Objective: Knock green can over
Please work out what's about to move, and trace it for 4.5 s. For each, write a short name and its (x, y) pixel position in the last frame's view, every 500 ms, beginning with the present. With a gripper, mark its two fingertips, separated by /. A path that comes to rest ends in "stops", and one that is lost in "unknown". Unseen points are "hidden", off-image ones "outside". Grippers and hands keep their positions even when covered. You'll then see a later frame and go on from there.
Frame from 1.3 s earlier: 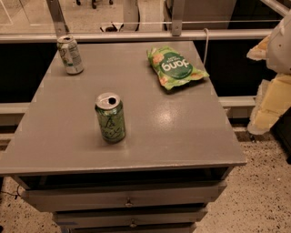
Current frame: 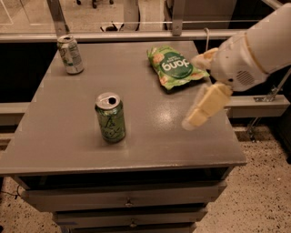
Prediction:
green soda can: (110, 118) (110, 118) (110, 118) (110, 118) (110, 115) (110, 105) (112, 86) (117, 80) (124, 77) (130, 76)
robot gripper: (186, 126)/(192, 61) (156, 127)/(167, 67) (127, 129)/(141, 72) (104, 130)/(122, 76) (102, 121)/(121, 69) (104, 104)/(125, 56) (109, 85)/(132, 40) (127, 88)/(148, 44) (152, 91)/(171, 48) (172, 93)/(189, 50)

